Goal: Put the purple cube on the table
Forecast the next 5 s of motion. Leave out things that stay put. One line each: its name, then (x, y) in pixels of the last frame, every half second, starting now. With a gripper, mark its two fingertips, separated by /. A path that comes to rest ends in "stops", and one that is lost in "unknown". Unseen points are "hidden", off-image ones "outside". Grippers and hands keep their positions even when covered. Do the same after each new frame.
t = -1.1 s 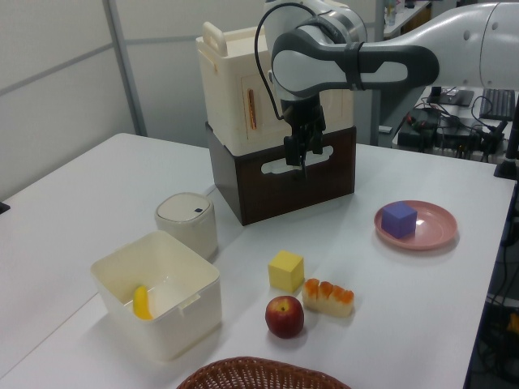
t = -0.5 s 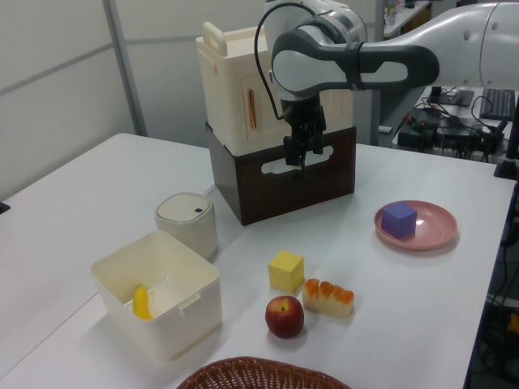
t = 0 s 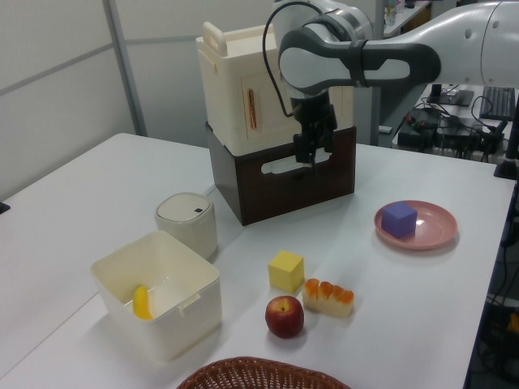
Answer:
purple cube: (399, 220) (399, 220) (399, 220) (399, 220) (400, 220) (401, 219) (406, 214) (416, 208) stops
gripper: (330, 153)/(313, 174) (372, 162)/(353, 180) (404, 181)/(385, 196) (405, 196)/(387, 212) (405, 202)/(387, 218) (408, 207)/(396, 219) (403, 214)/(402, 215) (412, 201)/(401, 214) (413, 190)/(398, 209) (432, 185)/(415, 204) (436, 189)/(419, 208)

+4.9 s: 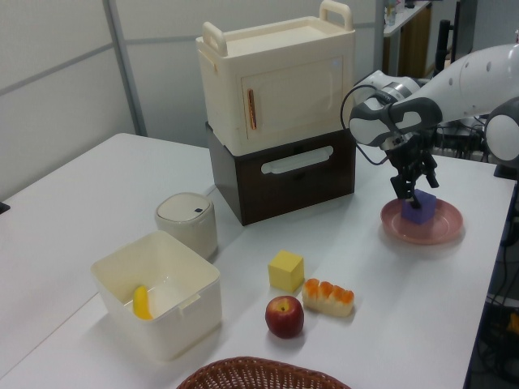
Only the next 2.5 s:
purple cube: (418, 207) (418, 207) (408, 210) (383, 204) (345, 220) (311, 254)
gripper: (436, 188)/(419, 207) (432, 194)/(417, 211) (419, 201)/(409, 213) (399, 192)/(391, 204) (357, 210)/(348, 221) (335, 196)/(318, 218)

